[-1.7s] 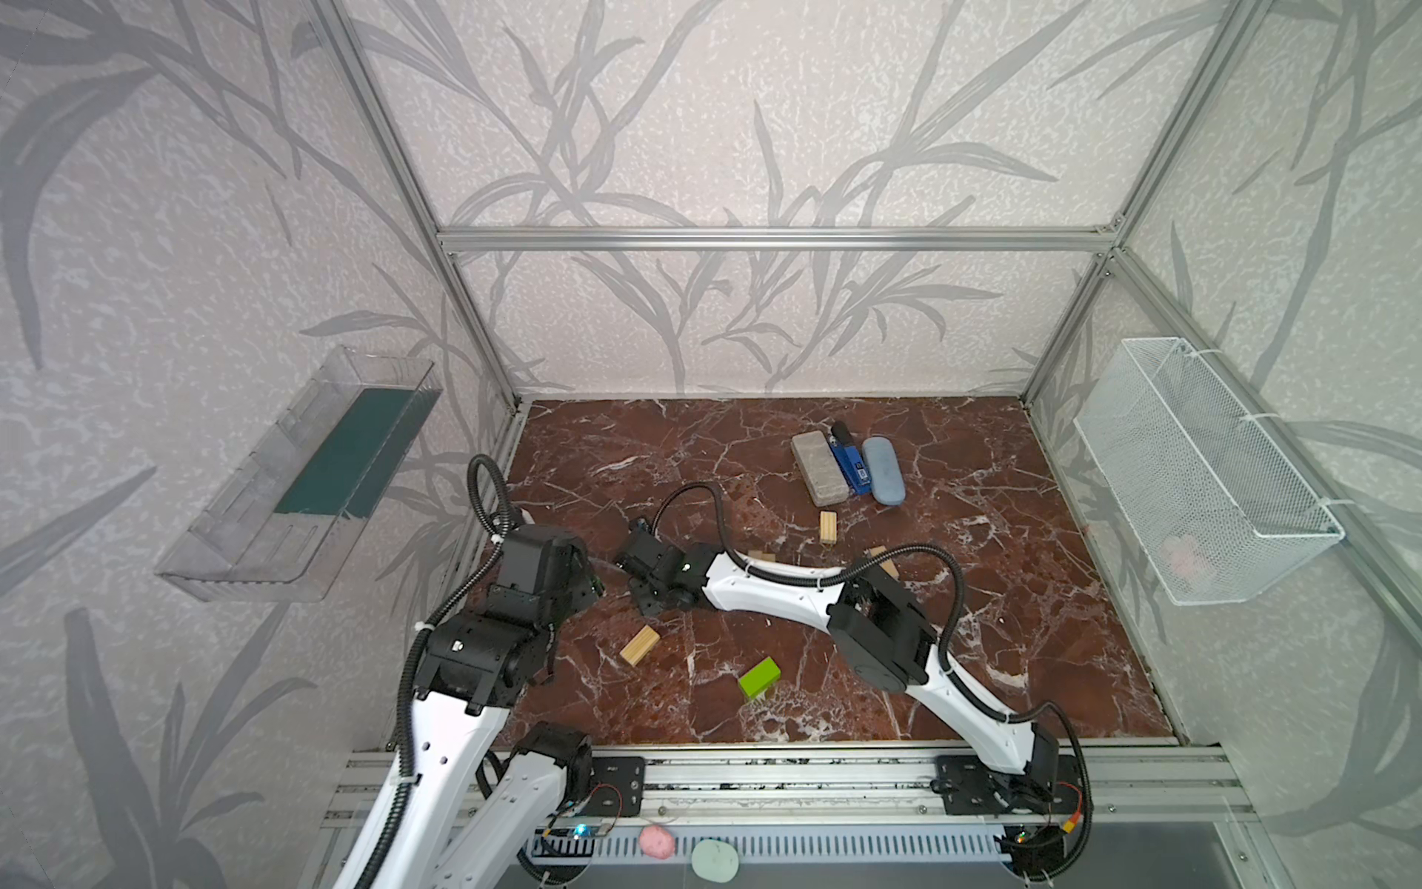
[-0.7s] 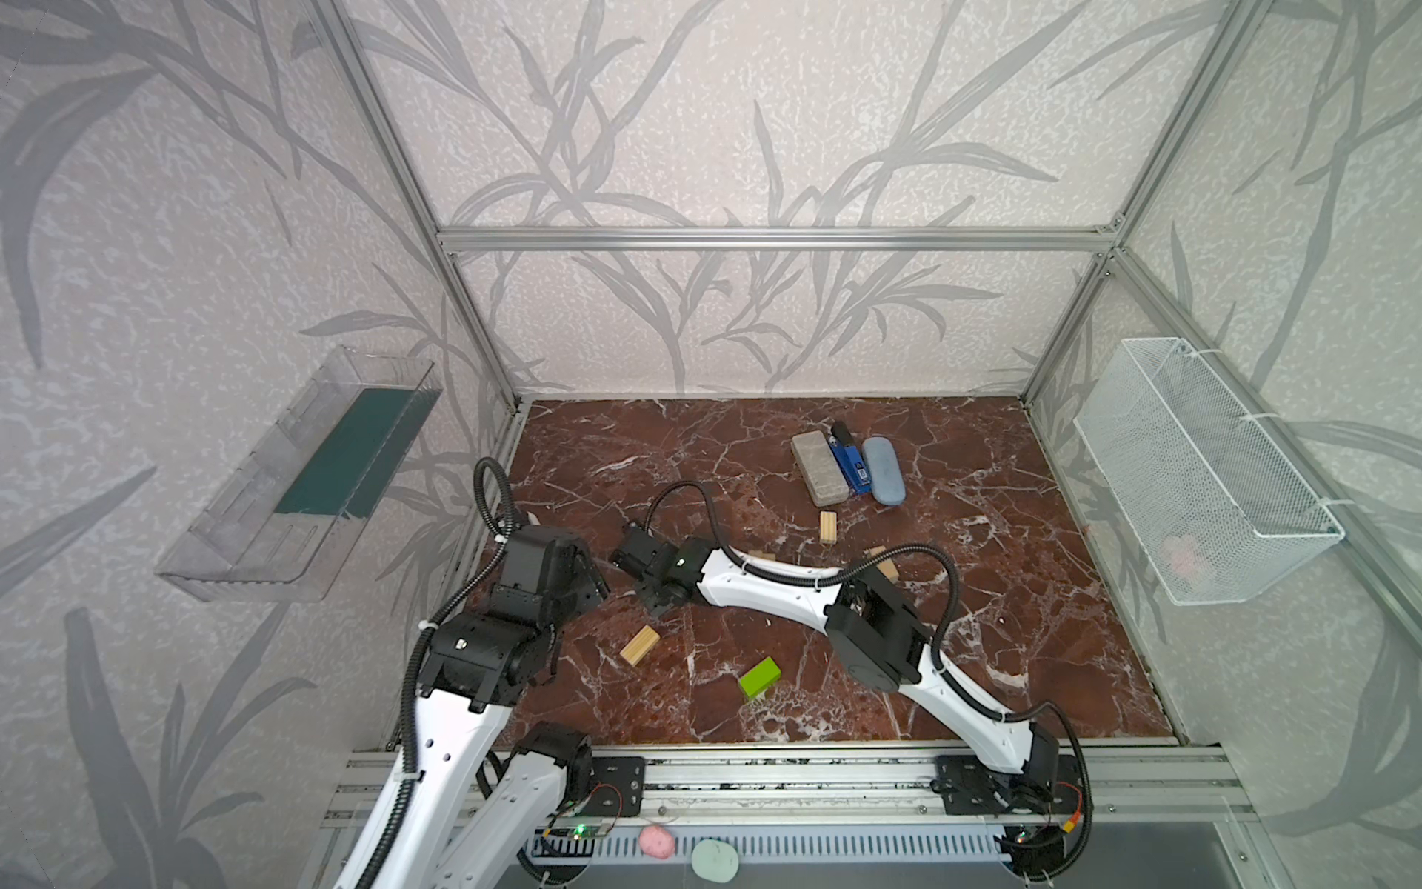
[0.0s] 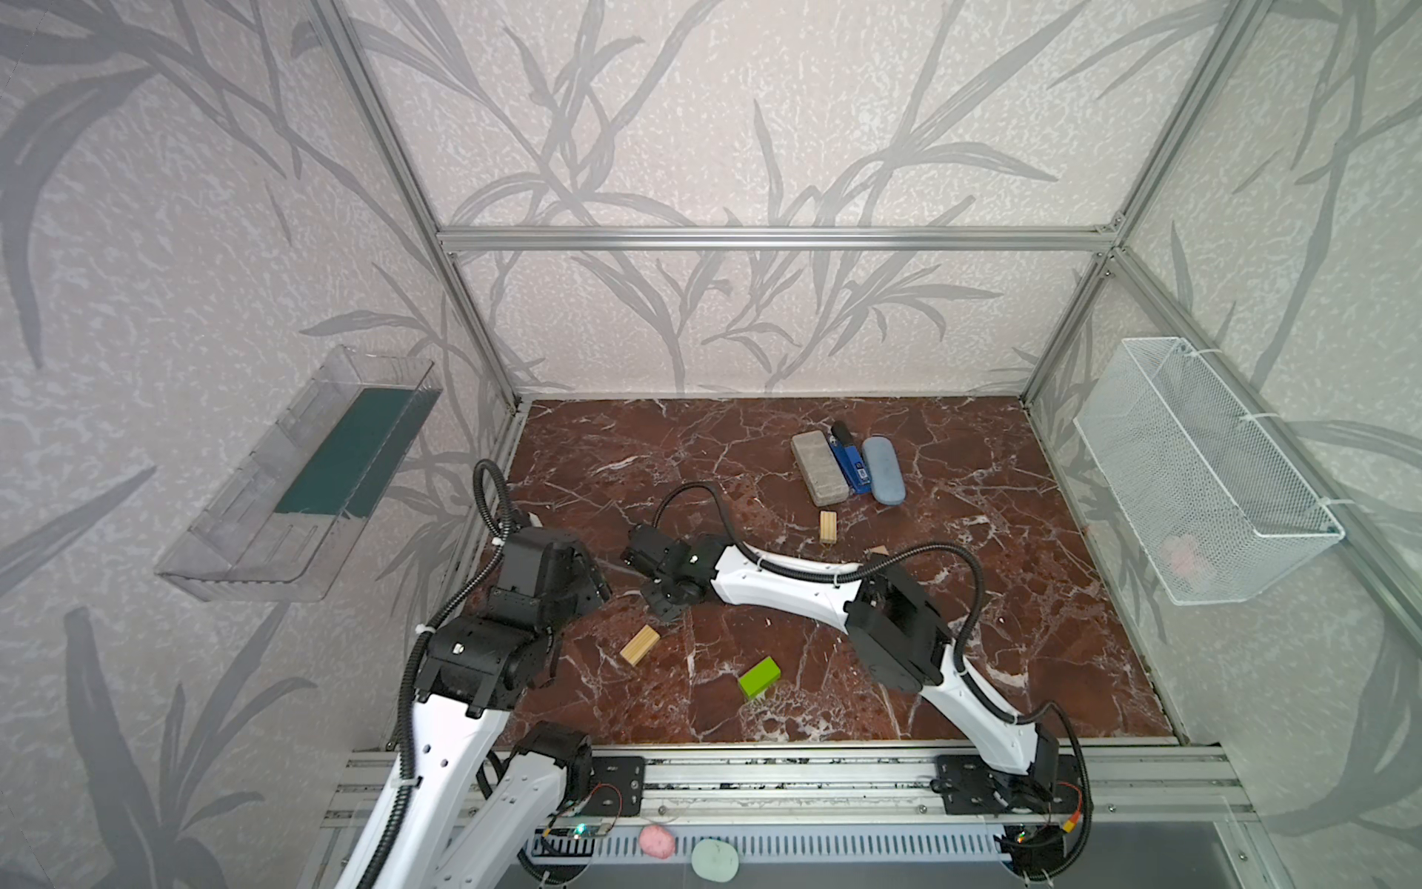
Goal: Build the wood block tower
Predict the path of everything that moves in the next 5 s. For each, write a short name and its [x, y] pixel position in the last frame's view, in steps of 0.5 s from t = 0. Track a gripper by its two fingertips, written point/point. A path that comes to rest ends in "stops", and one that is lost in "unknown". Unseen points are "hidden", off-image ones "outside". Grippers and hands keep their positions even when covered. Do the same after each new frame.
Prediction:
robot's left gripper: [552, 589]/[596, 566] [577, 590]/[623, 570] [635, 600]/[677, 586] [664, 586]/[703, 574] [671, 586]/[709, 574] [670, 586]/[708, 574] [670, 586]/[708, 574] [670, 586]/[708, 573] [670, 586]/[709, 573] [678, 590]/[716, 579] [688, 592]/[726, 582]
robot's right gripper: [662, 595]/[674, 586] [707, 572]/[721, 564] [772, 577]/[786, 572] [774, 570]/[788, 569] [772, 575]/[786, 575] [768, 574]/[782, 574] [765, 574]/[782, 575] [764, 572]/[781, 573] [761, 570]/[777, 571] [773, 579]/[786, 580] [769, 605]/[781, 604]

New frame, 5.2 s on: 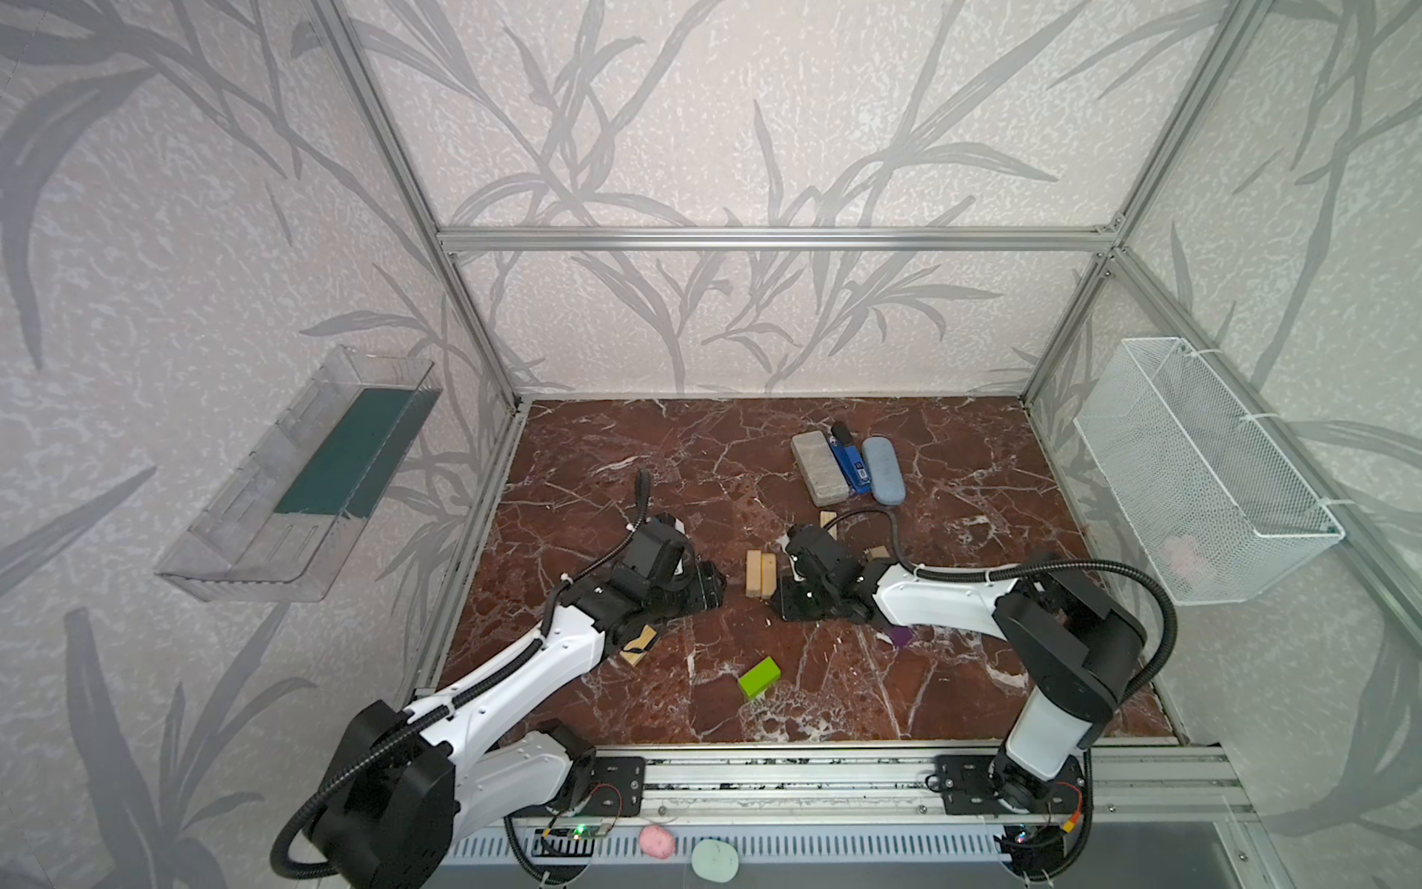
robot's left gripper: [687, 592]/[725, 582] [686, 591]/[724, 581] [686, 588]/[725, 578] [686, 588]/[724, 578] [685, 590]/[723, 581] [701, 601]/[740, 595] [729, 601]/[768, 599] stops
robot's right gripper: [769, 604]/[780, 604] [770, 603]/[781, 603] [768, 602]/[779, 602] [766, 597]/[777, 597] [768, 589]/[781, 588] [820, 570]/[847, 566] [867, 562]/[907, 563] [862, 563]/[902, 562] [861, 571]/[890, 566] stops

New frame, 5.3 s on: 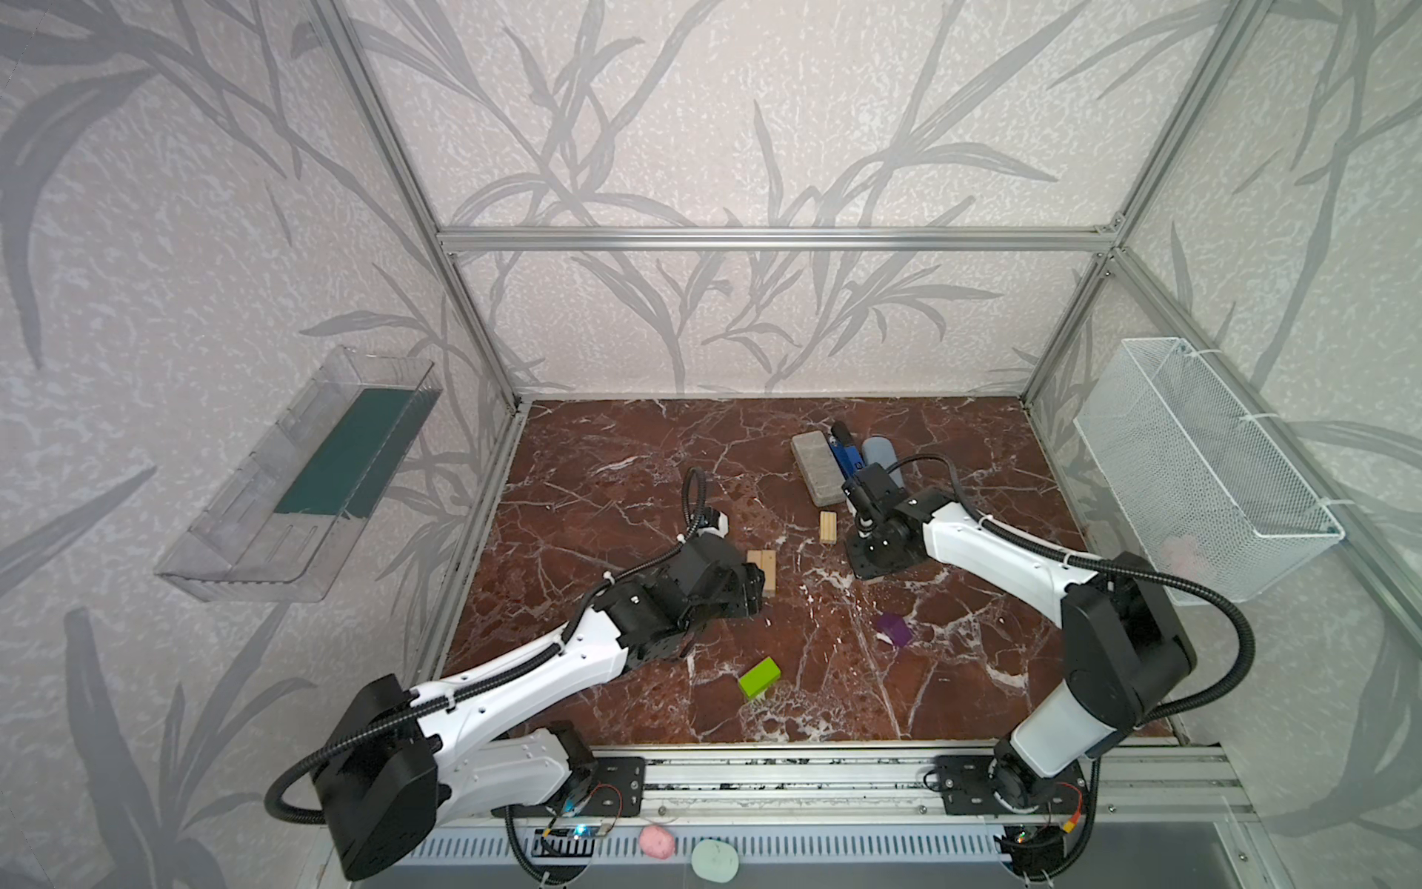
robot's left gripper: [723, 579]/[763, 577] [682, 586]/[724, 583] [658, 598]/[698, 592] stops
robot's right gripper: [857, 566]/[874, 562] [794, 557]/[812, 554] [769, 563]/[787, 563] [758, 560]/[776, 561] [753, 561]/[771, 563] stops

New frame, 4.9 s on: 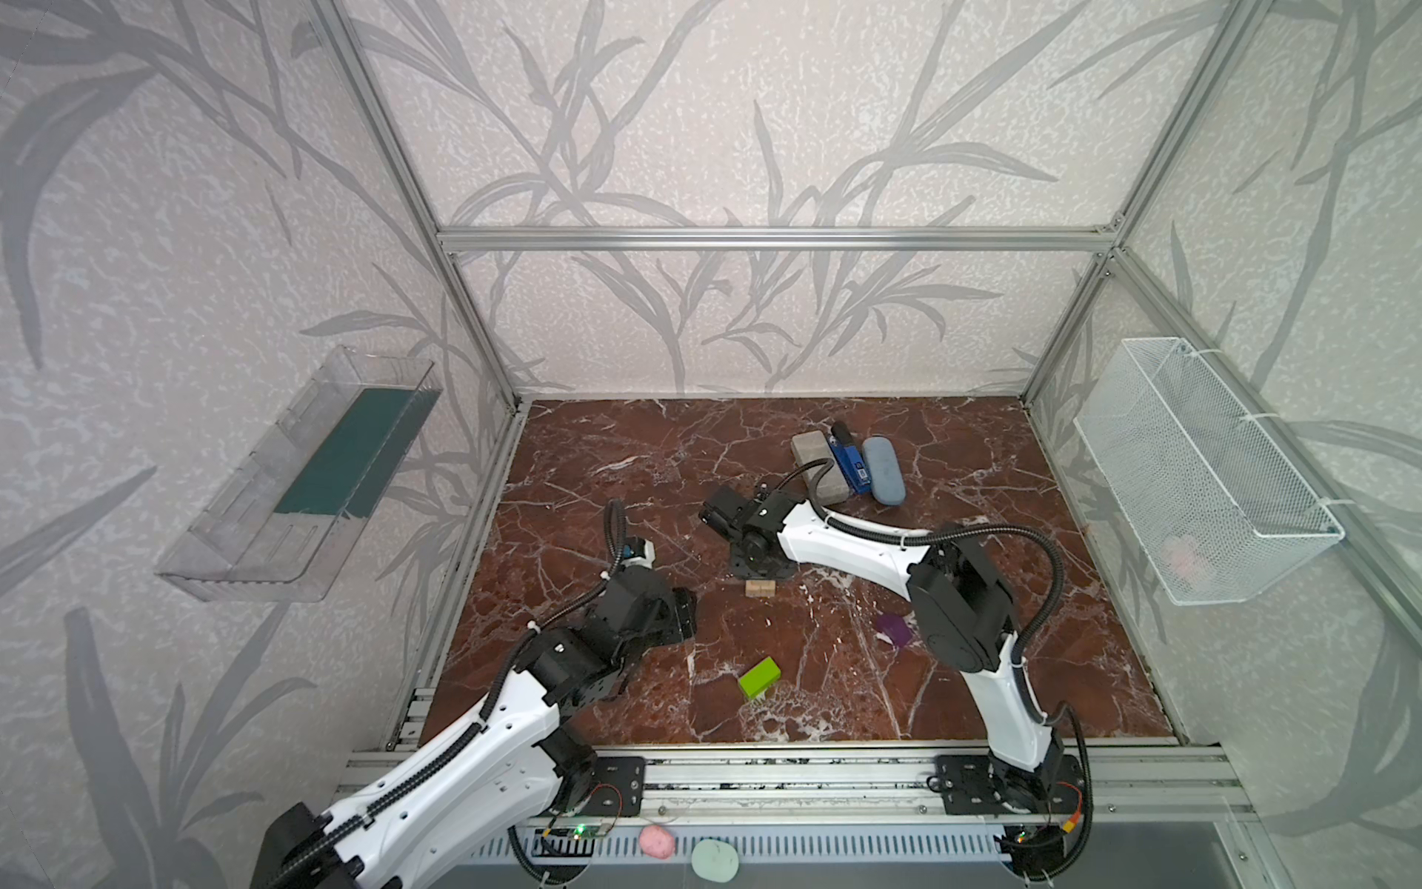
robot's left gripper: [653, 604]/[694, 597] [650, 608]/[691, 601] [629, 615]/[679, 606] [619, 628]/[672, 610] [622, 635]/[675, 615] [630, 655]/[683, 640] [636, 653]/[676, 641] [638, 647]/[668, 637] [638, 649]/[663, 639] [642, 646]/[660, 639] [652, 641]/[666, 636]
robot's right gripper: [748, 565]/[770, 566] [739, 557]/[778, 558] [756, 565]/[808, 549] [769, 624]/[805, 587] [756, 633]/[784, 590] [756, 630]/[786, 588] [757, 629]/[789, 589] stops

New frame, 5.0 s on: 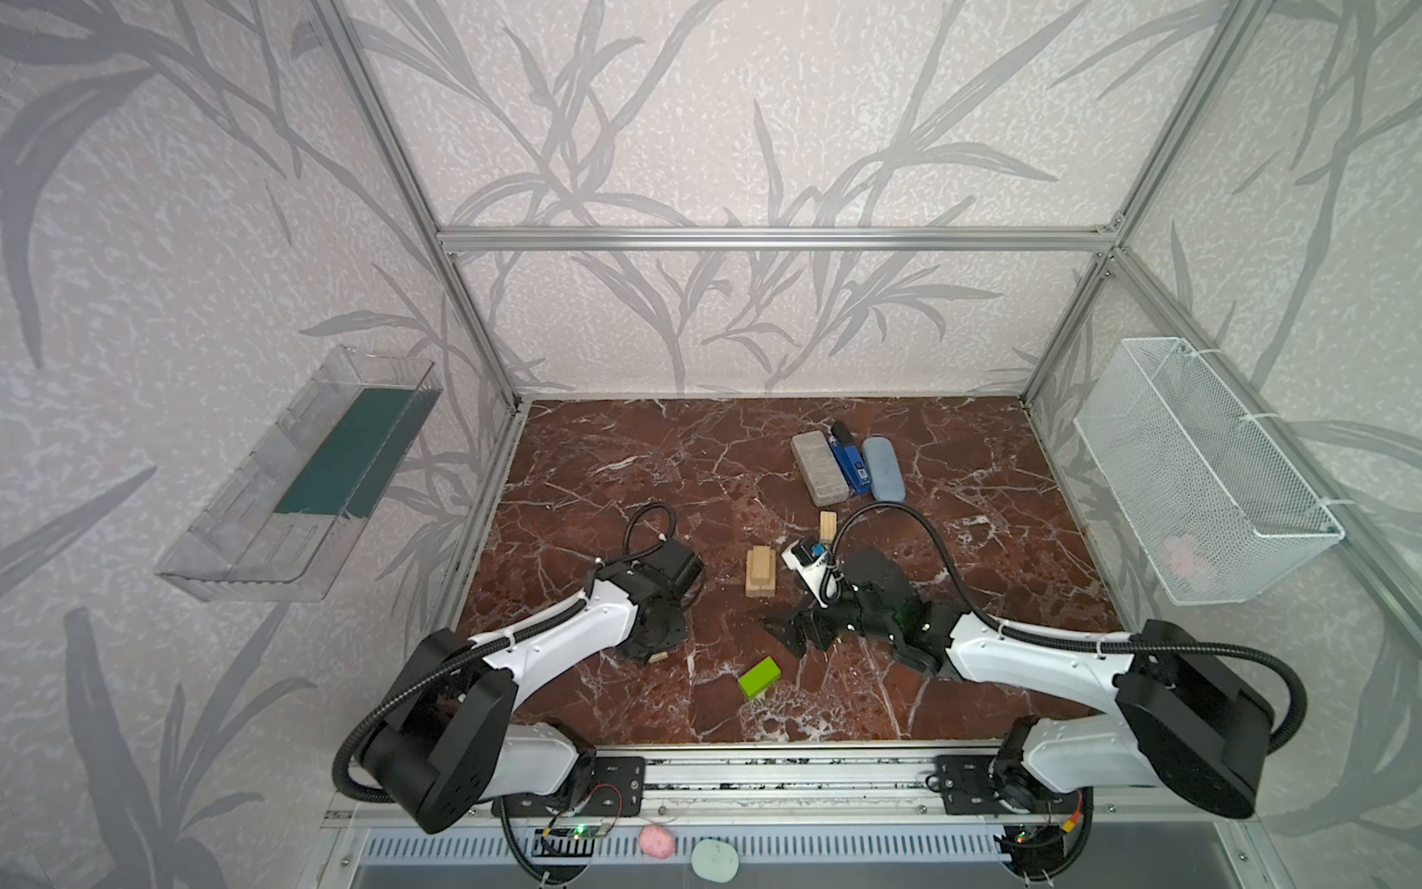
robot's left gripper: [650, 643]/[664, 639] [698, 589]/[711, 587] [748, 563]/[761, 563] [755, 559]/[768, 560] stops
robot's right gripper: [762, 622]/[794, 583] [784, 607]/[818, 571] [792, 604]/[824, 566] stops

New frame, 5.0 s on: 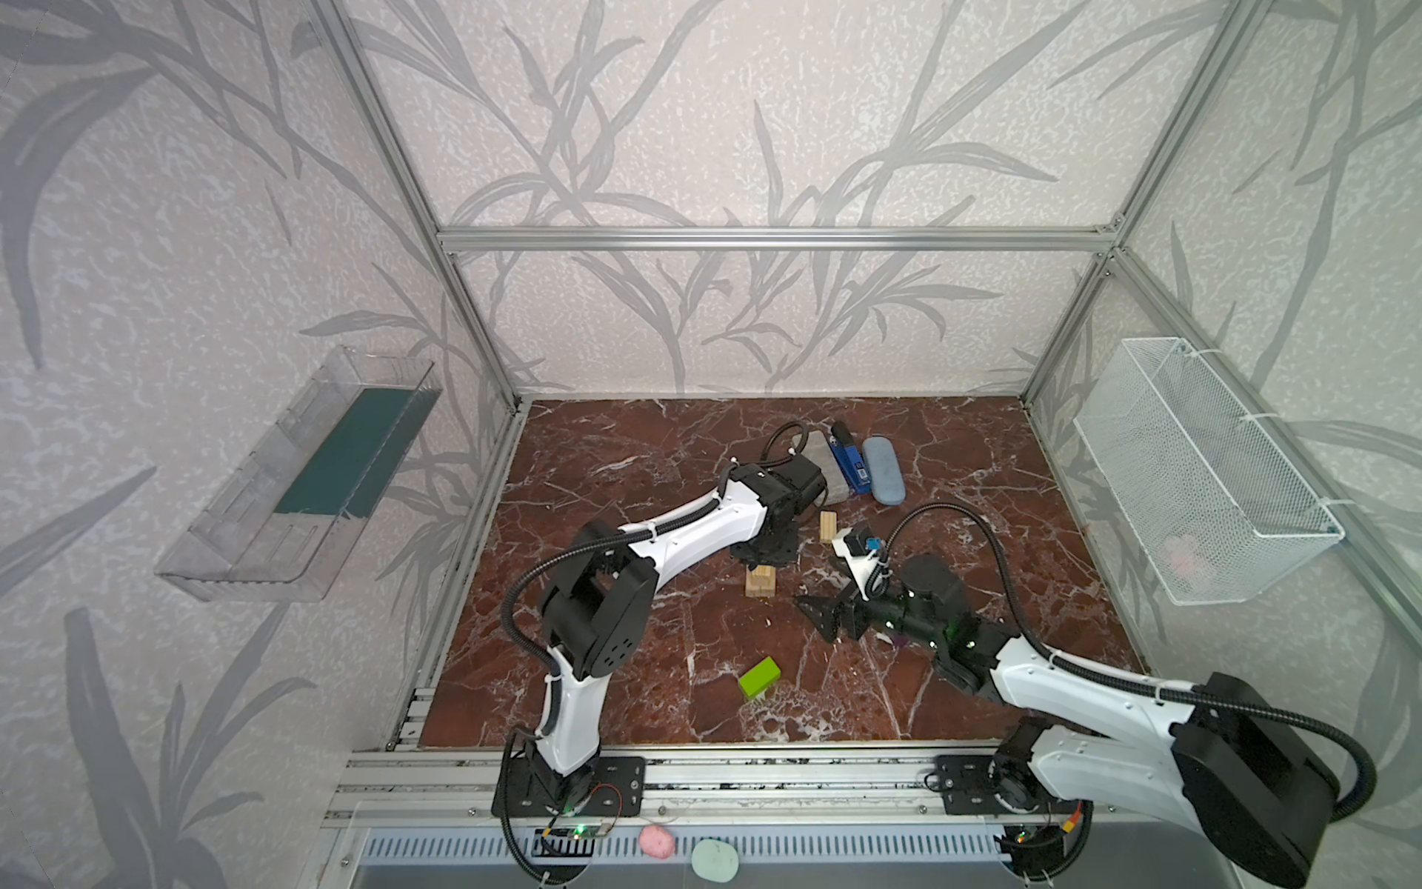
robot's left gripper: [756, 556]/[774, 558] [756, 555]/[774, 556] [753, 551]/[780, 554] [739, 602]/[771, 611] [747, 651]/[781, 671] [746, 662]/[778, 681] [739, 662]/[766, 676] [736, 670]/[761, 681] [742, 672]/[757, 678] [731, 630]/[748, 634] [735, 552]/[752, 552]
robot's right gripper: [794, 598]/[829, 561] [795, 597]/[829, 561] [795, 596]/[830, 561] [807, 613]/[838, 583] [814, 650]/[843, 624] [813, 647]/[841, 619] [813, 647]/[841, 619] [813, 646]/[841, 618] [813, 647]/[841, 618] [810, 623]/[841, 596] [817, 594]/[851, 575]

